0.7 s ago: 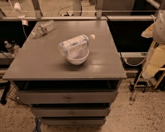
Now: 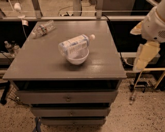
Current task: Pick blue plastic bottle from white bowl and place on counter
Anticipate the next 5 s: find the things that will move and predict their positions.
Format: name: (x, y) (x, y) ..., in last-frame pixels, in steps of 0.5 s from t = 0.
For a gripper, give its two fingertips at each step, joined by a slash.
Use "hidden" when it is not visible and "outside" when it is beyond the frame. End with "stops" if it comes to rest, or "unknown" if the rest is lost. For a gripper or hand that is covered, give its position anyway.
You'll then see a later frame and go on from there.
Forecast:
blue-labeled plastic bottle: (76, 45) (76, 45) (76, 45) (76, 45) (76, 45) (76, 45) (77, 46) (79, 45) (79, 41) (88, 37) (101, 37)
robot gripper with yellow fingers: (136, 71)/(131, 32) (123, 61)/(112, 26) (109, 52)/(94, 19) (101, 50)/(82, 20) (97, 52)/(76, 26) (93, 54)/(71, 32) (89, 53)/(73, 37) (86, 50)/(77, 38) (86, 46)/(77, 35) (94, 42)/(86, 31) (106, 43)/(98, 32)

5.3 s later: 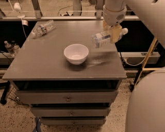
blue-labeled plastic bottle: (109, 38) (114, 38) (115, 39) (110, 42) (106, 44) (102, 45) (98, 45) (98, 45) (96, 45) (96, 45) (95, 46)
robot gripper with yellow fingers: (113, 43)/(106, 32) (118, 43)/(111, 32) (118, 46)/(113, 34) (113, 48)/(109, 36) (109, 50)/(105, 39) (105, 51)/(102, 39) (101, 51)/(98, 40) (100, 51)/(97, 40) (99, 51)/(96, 40) (103, 50)/(98, 34) (106, 49)/(99, 29)

